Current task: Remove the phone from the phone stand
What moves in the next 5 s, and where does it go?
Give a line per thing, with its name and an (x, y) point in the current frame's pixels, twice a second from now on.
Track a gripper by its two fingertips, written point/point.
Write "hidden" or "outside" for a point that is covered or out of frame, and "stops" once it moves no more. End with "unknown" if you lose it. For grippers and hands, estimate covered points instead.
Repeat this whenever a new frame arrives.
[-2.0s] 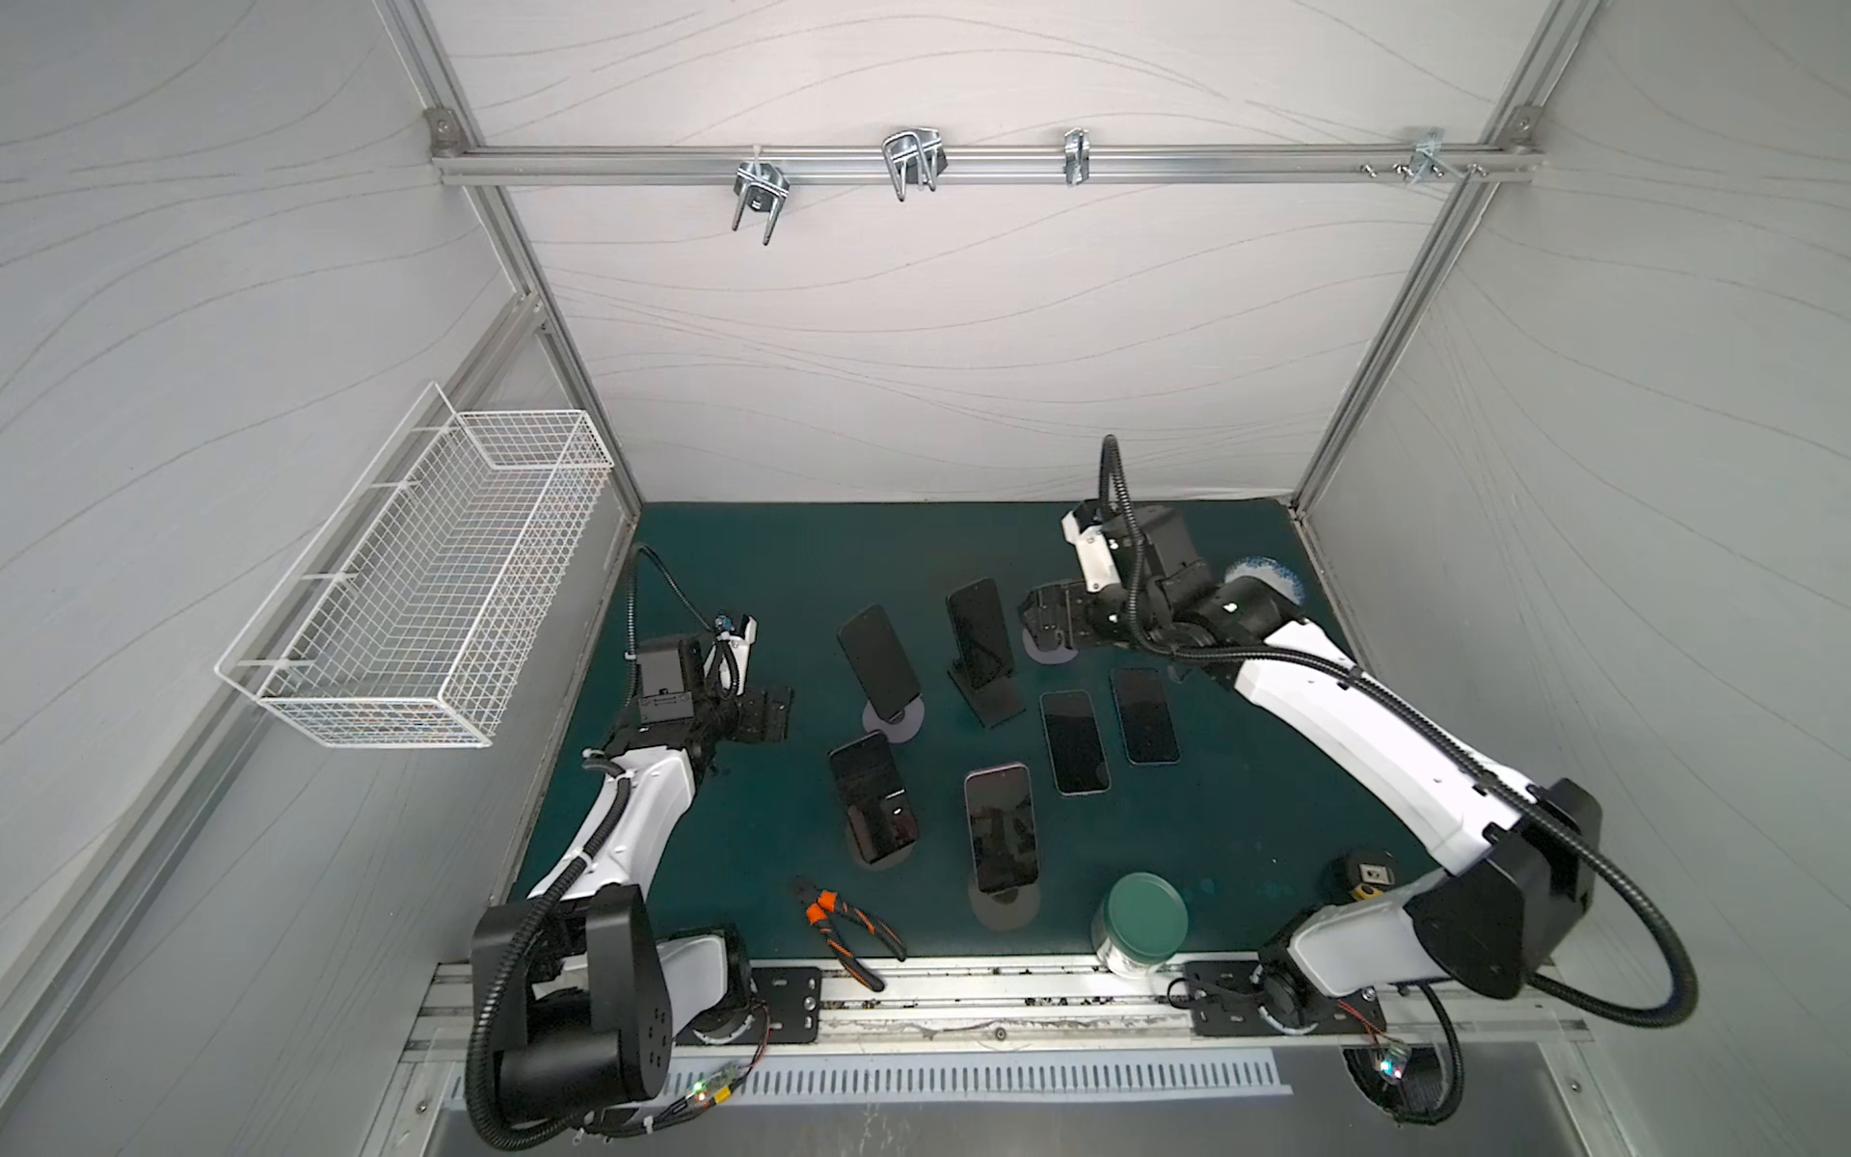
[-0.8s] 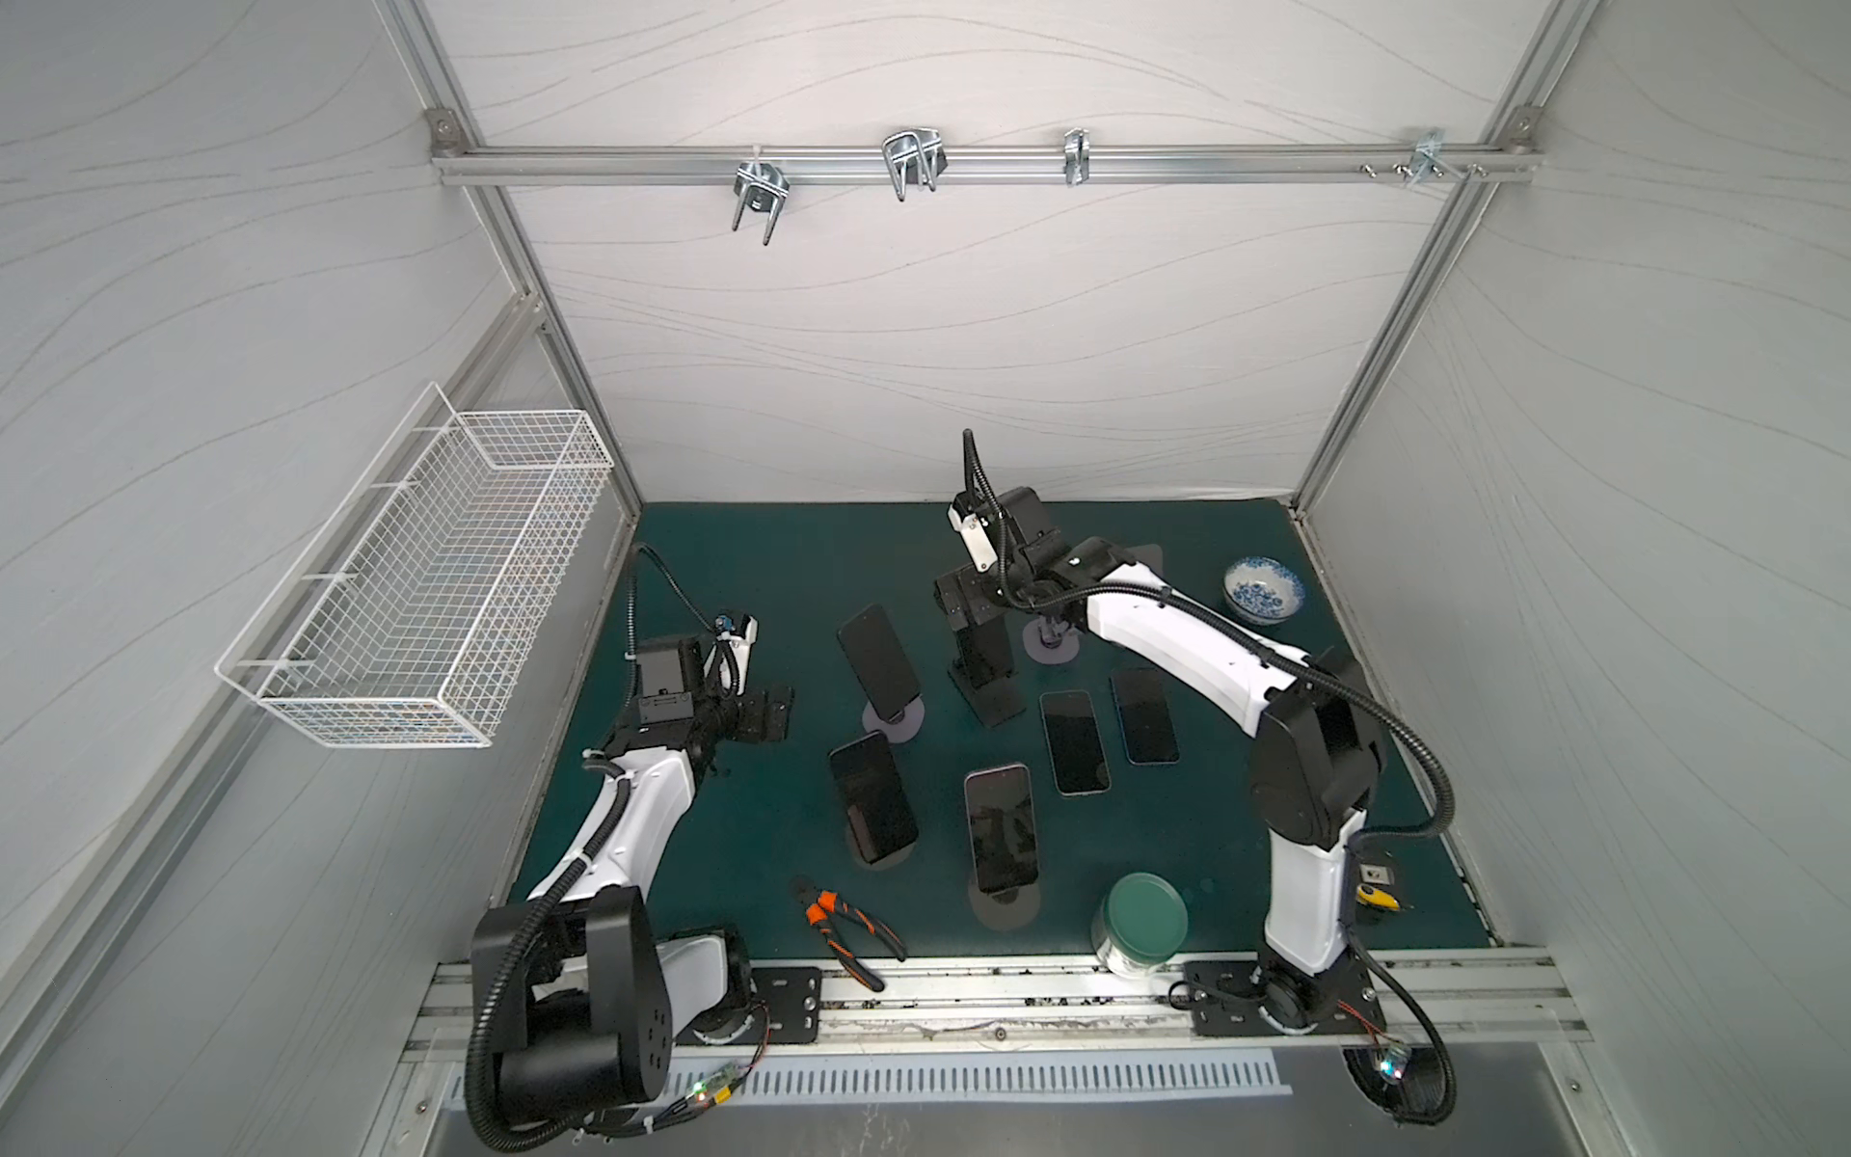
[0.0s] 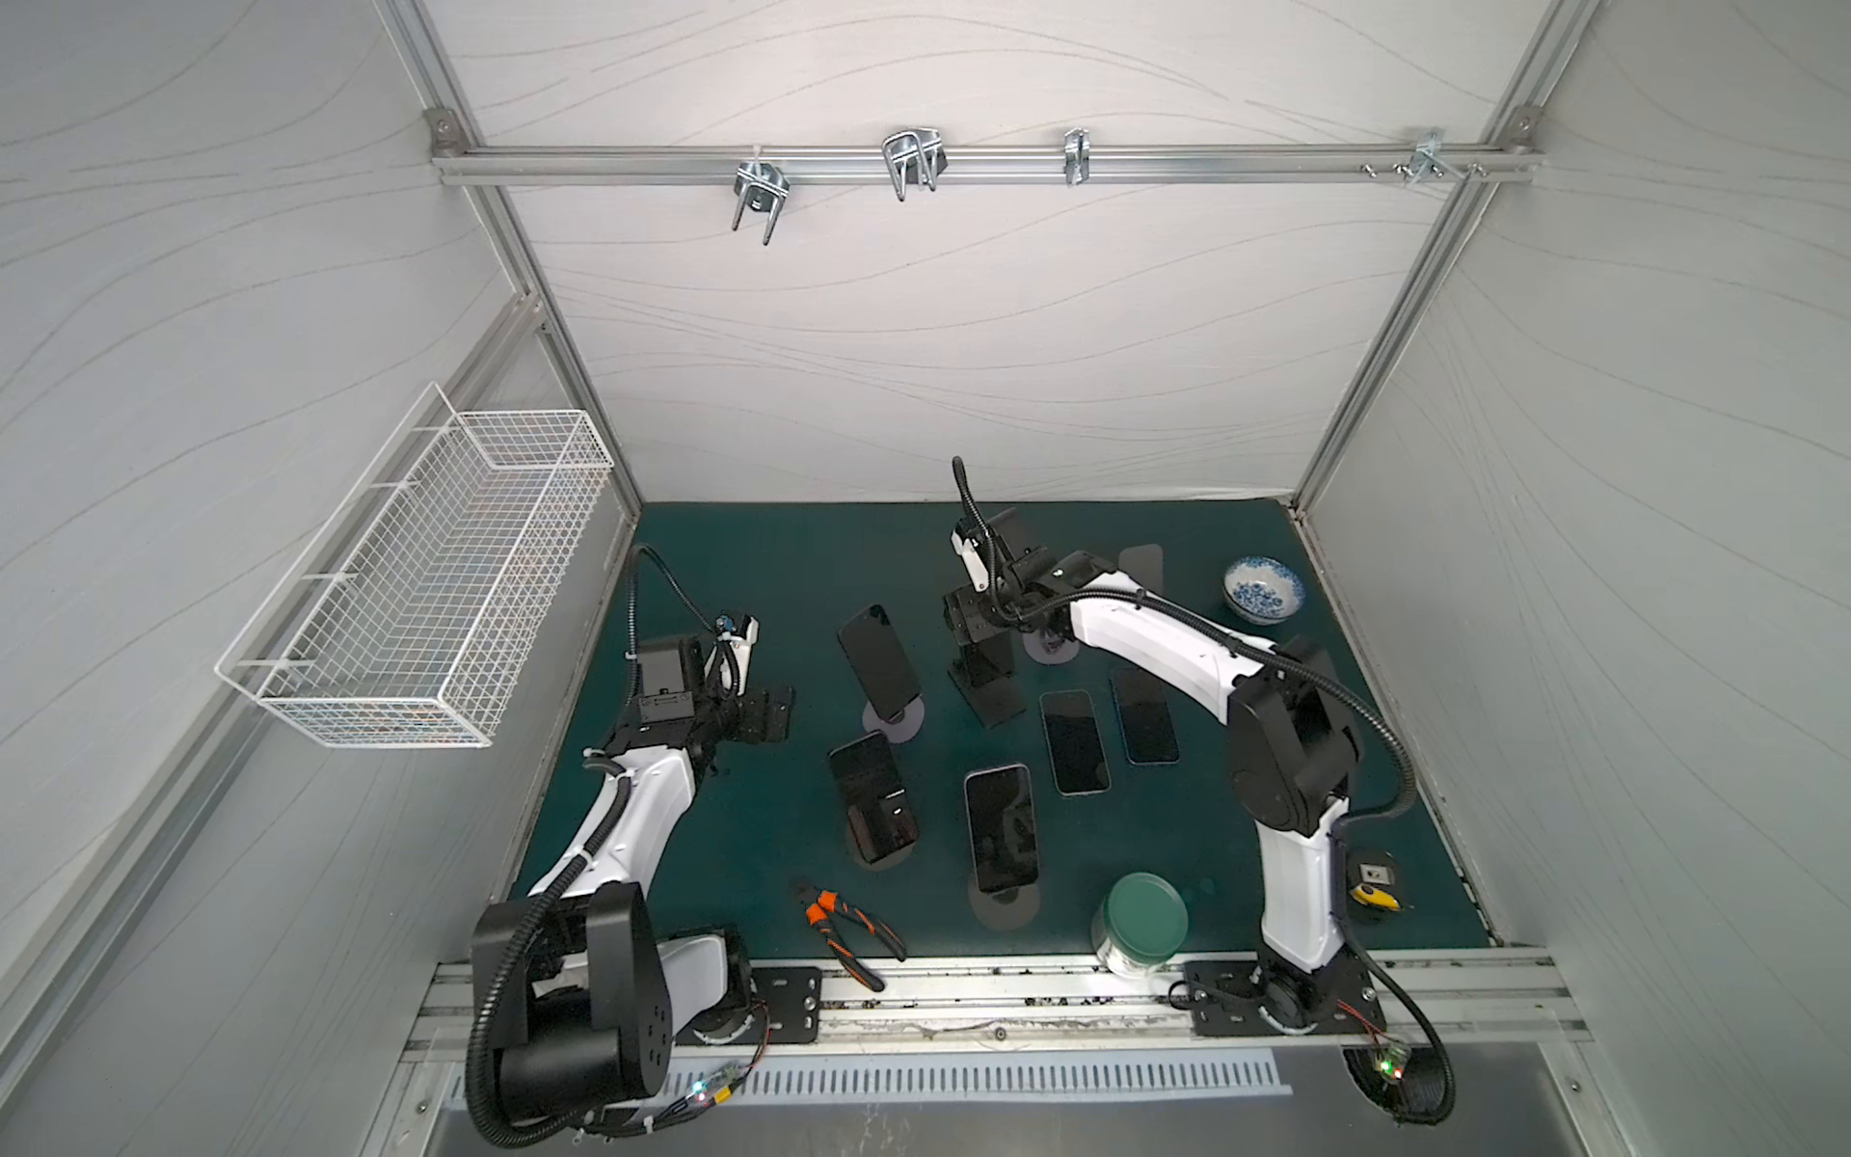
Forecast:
black phone: (980, 631) (980, 631) (986, 618) (1019, 614) (1038, 671) (1029, 705) (1025, 726) (1026, 745) (1029, 756) (1030, 756) (1025, 739)
right gripper: (954, 633)/(1001, 616) (957, 633)/(1004, 619) (963, 621)/(1006, 607) (996, 617)/(1042, 603) (1014, 674)/(1061, 660) (1003, 708)/(1052, 696) (999, 728)/(1048, 717) (1000, 745)/(1049, 734) (1003, 756)/(1052, 745) (1004, 756)/(1053, 744) (999, 741)/(1048, 729)

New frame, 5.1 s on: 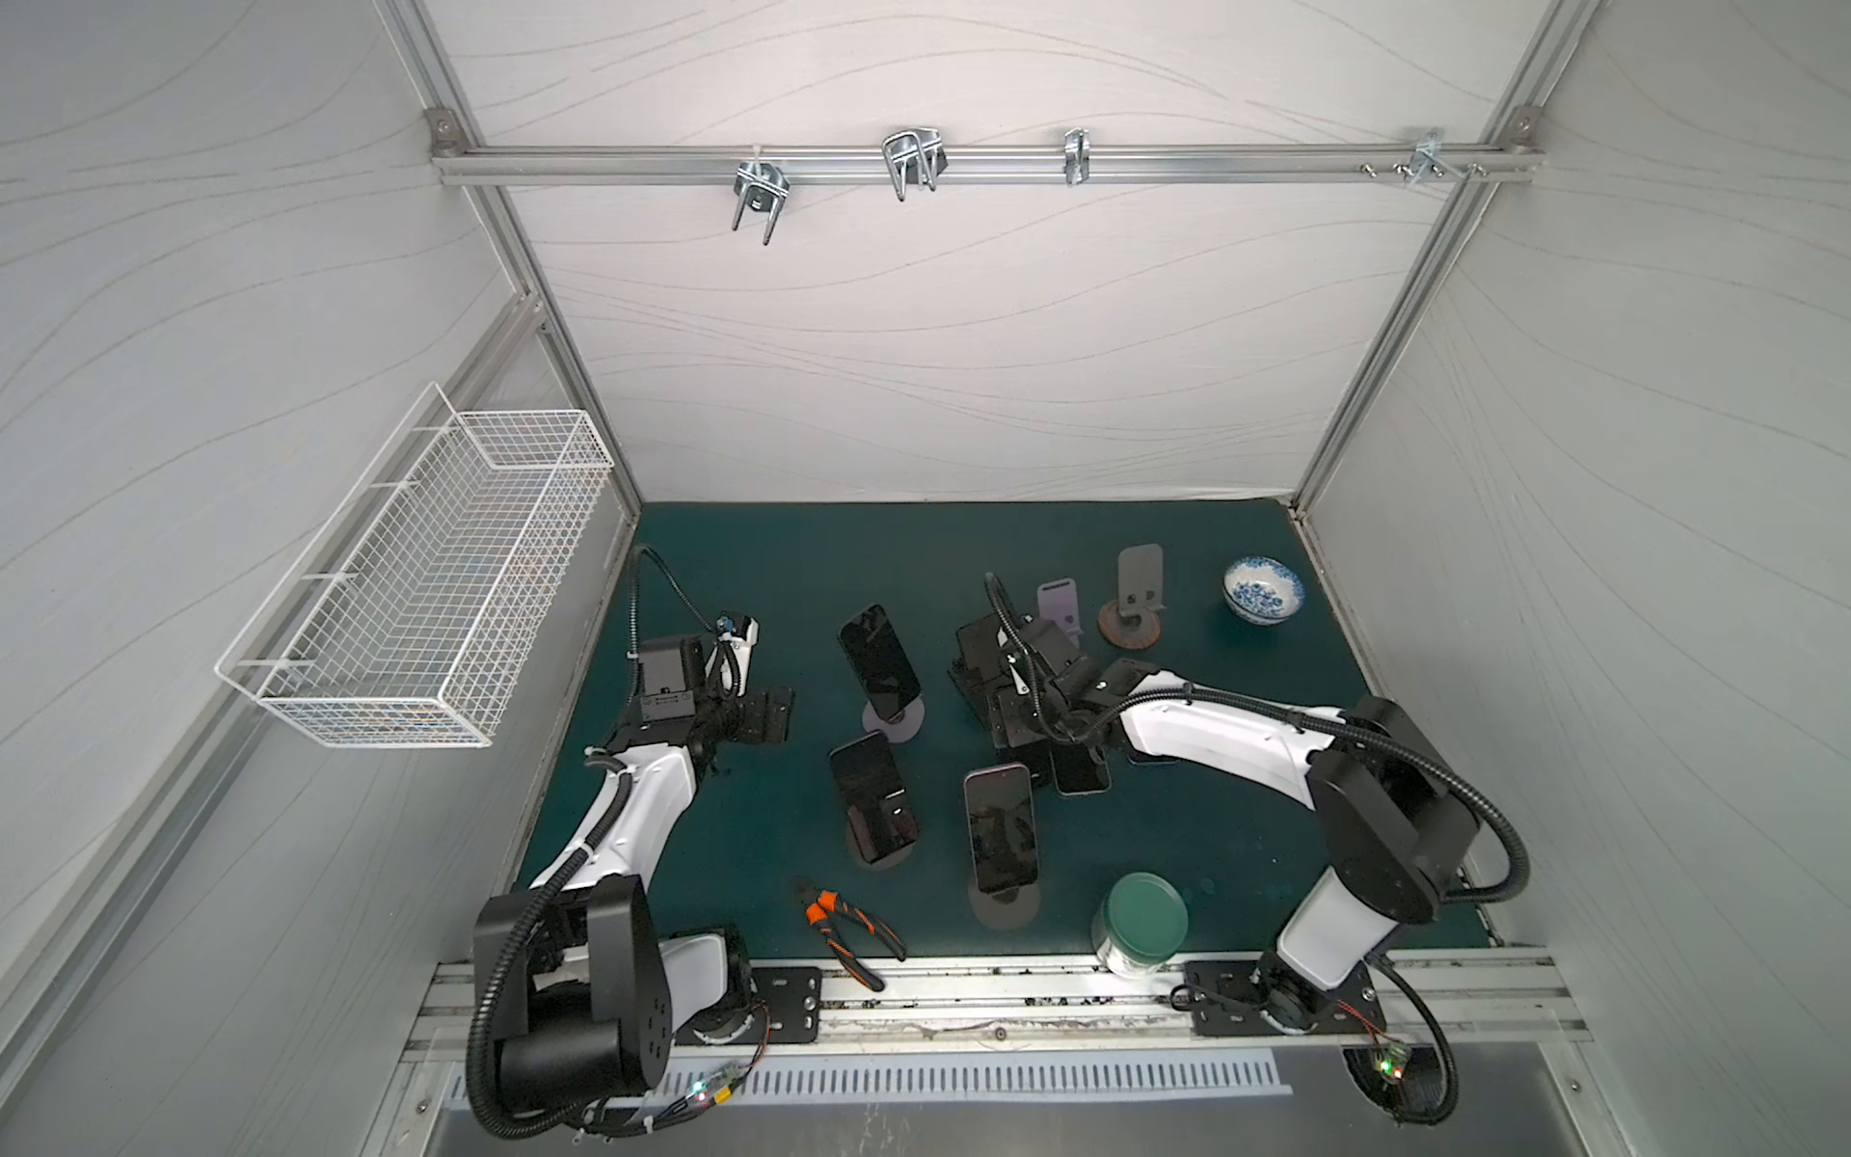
black phone: (1024, 735) (1032, 732) (1032, 738) (1034, 758) (1038, 772) (1041, 796) stops
right gripper: (998, 738)/(1047, 726) (1006, 738)/(1056, 720) (1006, 743)/(1056, 726) (1007, 760)/(1056, 743) (1009, 773)/(1058, 758) (1012, 793)/(1061, 777) stops

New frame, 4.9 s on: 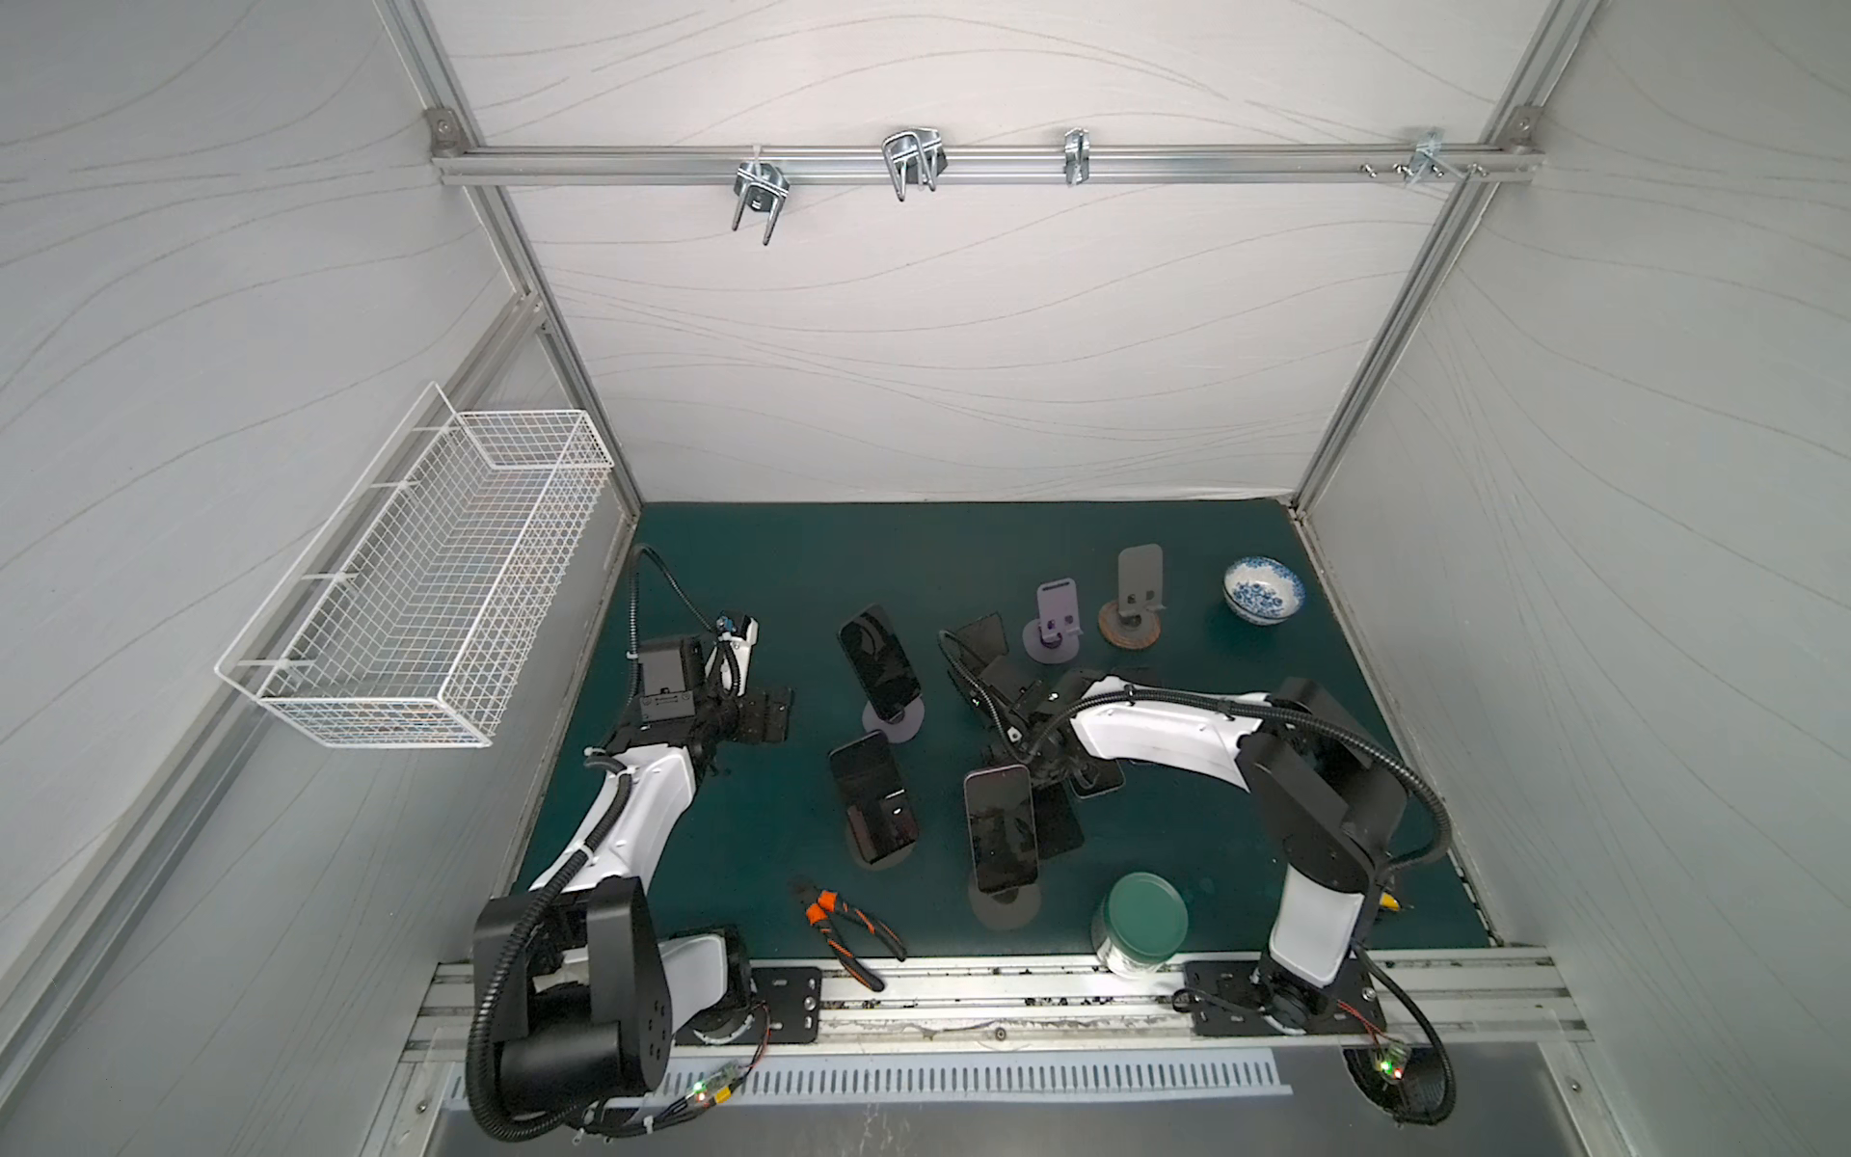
right gripper: (1006, 793)/(1059, 775) (1006, 793)/(1059, 775) (1001, 793)/(1064, 772) (994, 781)/(1054, 761) (991, 754)/(1039, 738) (995, 726)/(1035, 711) (1009, 718)/(1033, 698) (985, 714)/(990, 679) (928, 693)/(918, 657) (887, 684)/(896, 646) (844, 674)/(879, 636)

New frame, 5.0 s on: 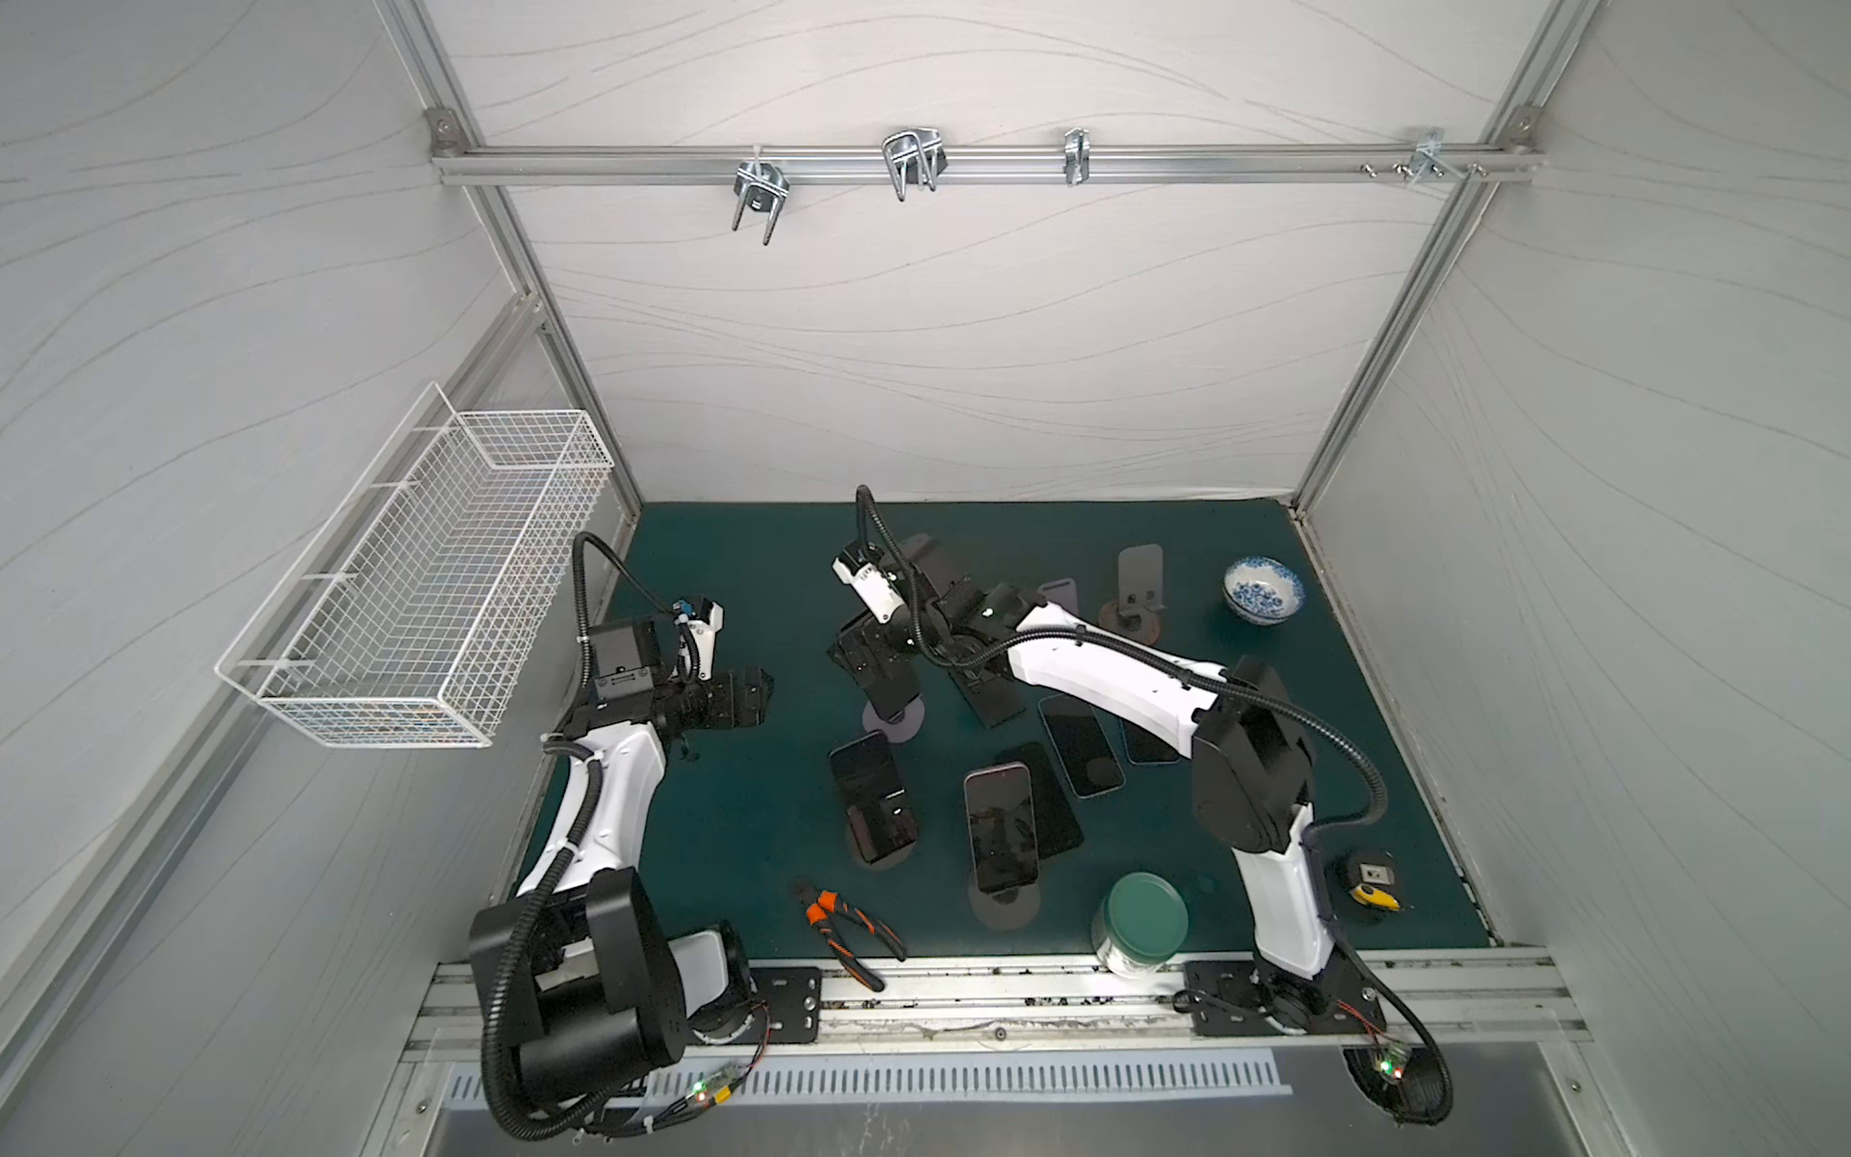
black phone: (879, 659) (879, 659) (879, 659) (879, 659) (879, 659) (882, 657) (902, 635) (998, 606) (1127, 603) (1196, 625) (1223, 658)
right gripper: (844, 674)/(879, 636) (844, 673)/(888, 638) (844, 671)/(897, 639) (853, 671)/(899, 645) (856, 671)/(899, 645) (859, 668)/(902, 642) (878, 644)/(922, 620) (974, 613)/(1021, 593) (1101, 606)/(1153, 595) (1168, 623)/(1222, 620) (1195, 653)/(1249, 653)

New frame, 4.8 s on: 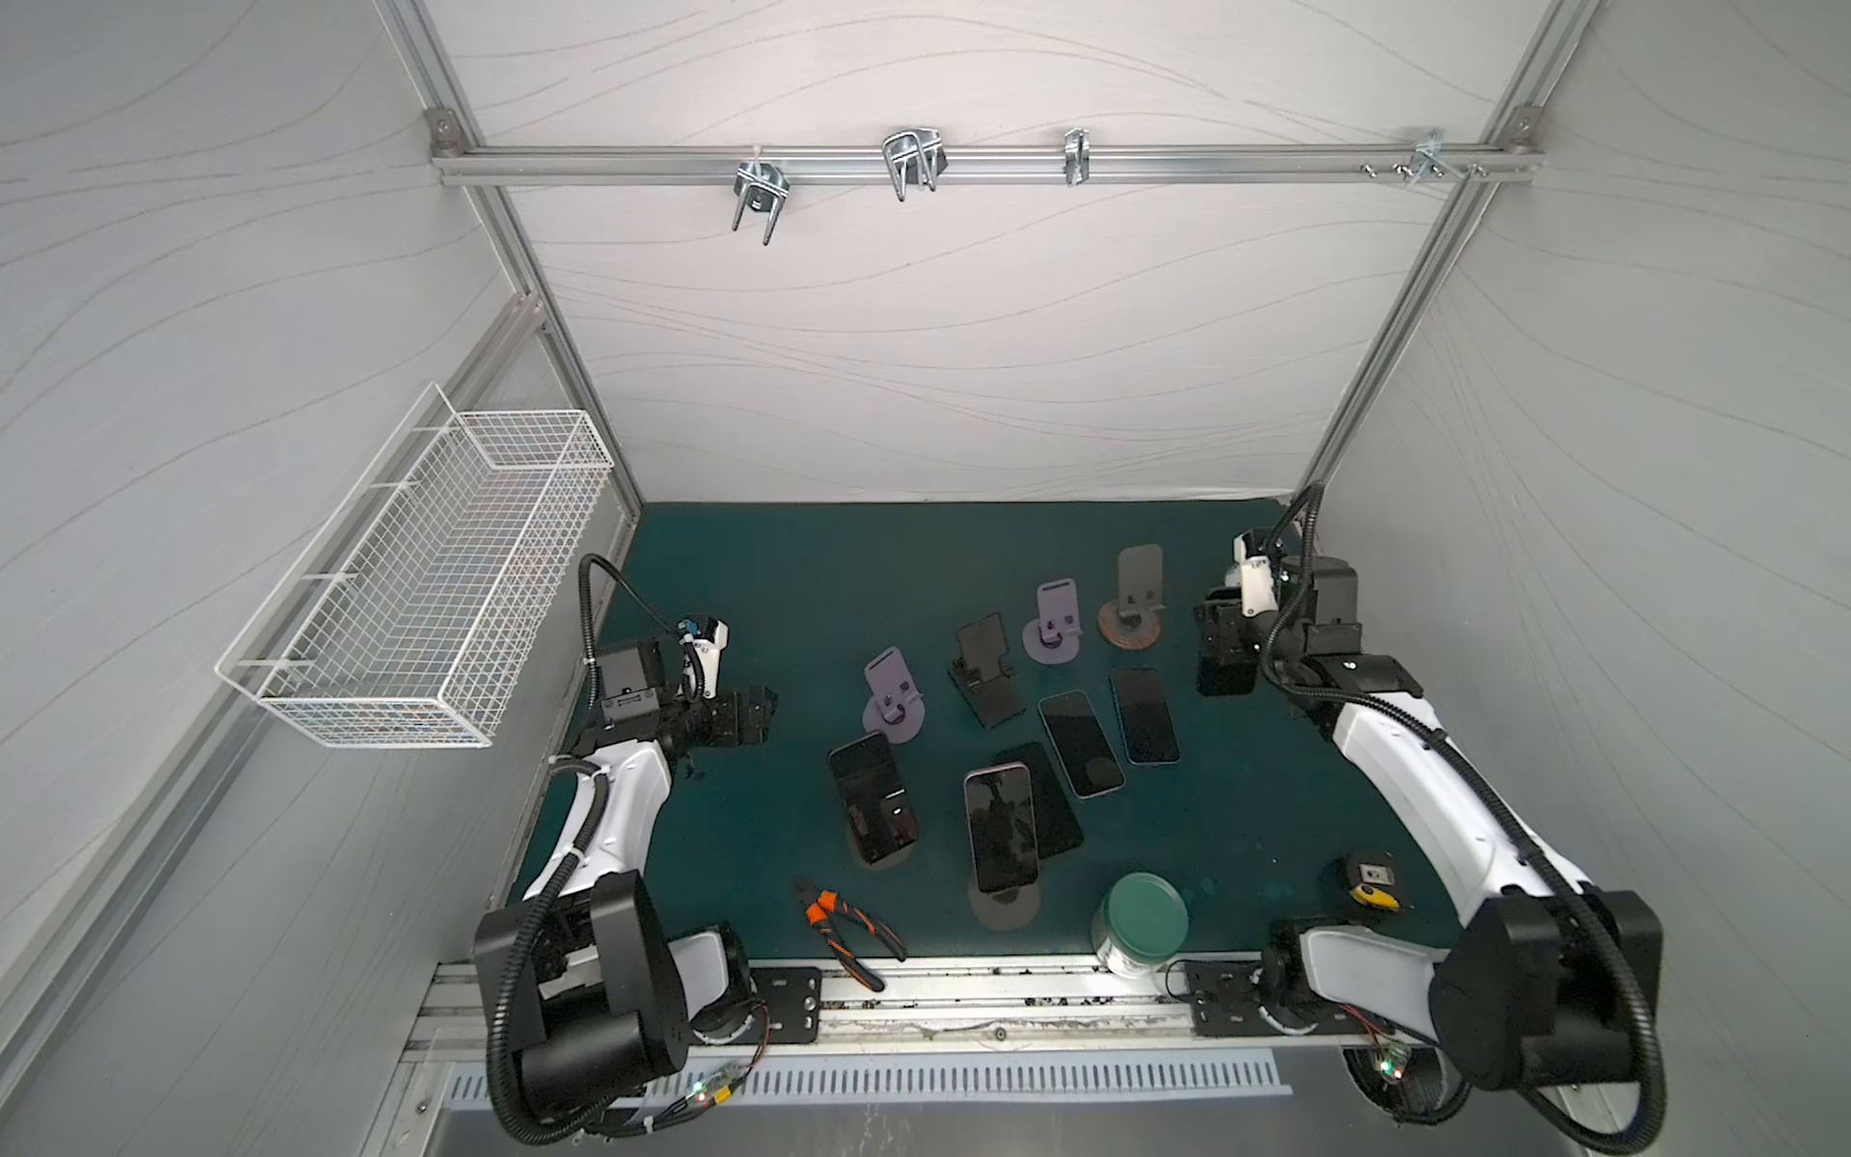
black phone: (1226, 642) (1218, 683) (1215, 708) stops
right gripper: (1197, 639)/(1252, 639) (1192, 674)/(1244, 674) (1186, 694)/(1241, 692) (1184, 697)/(1239, 694) stops

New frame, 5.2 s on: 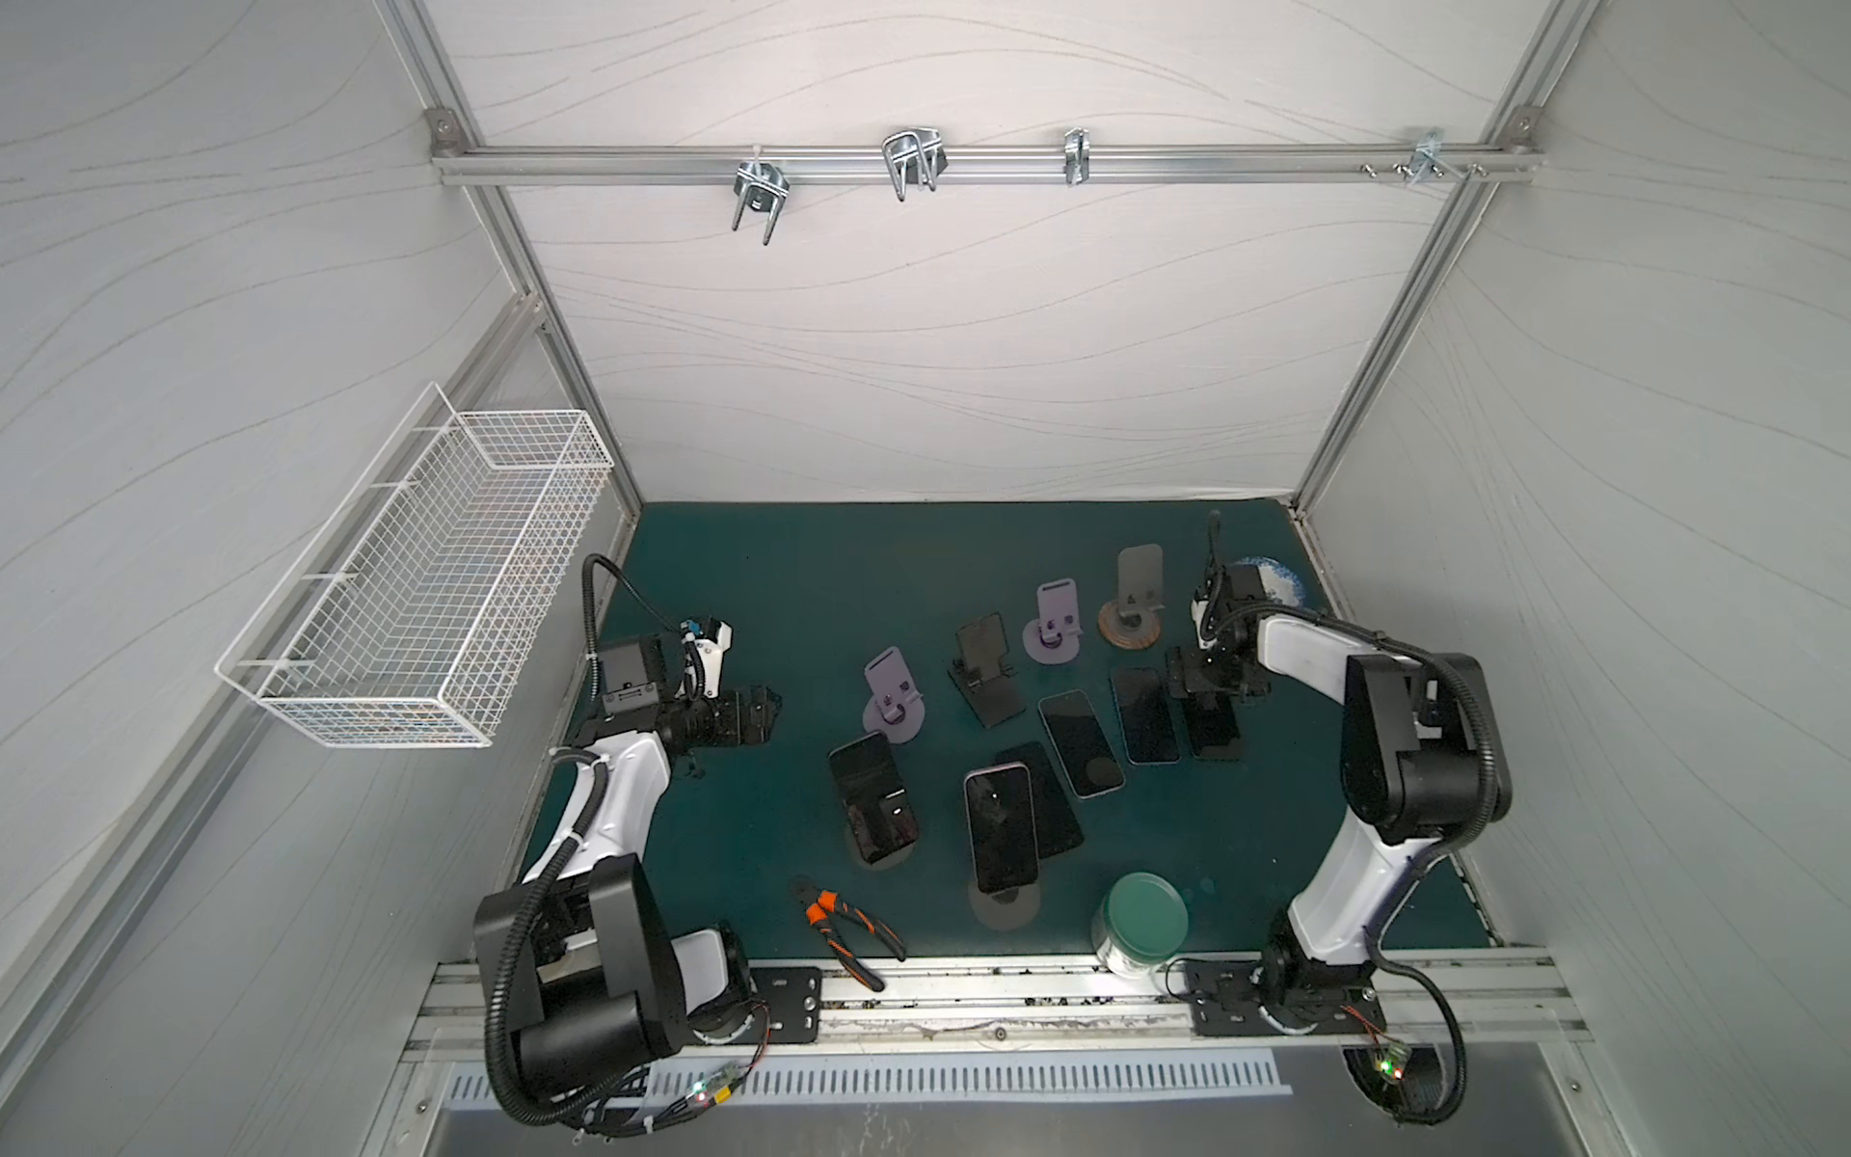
right gripper: (1171, 691)/(1244, 688) (1168, 675)/(1227, 674) (1131, 693)/(1163, 675) (1069, 754)/(1062, 704) (1005, 803)/(1002, 746) (967, 826)/(964, 770) (954, 832)/(949, 773) stops

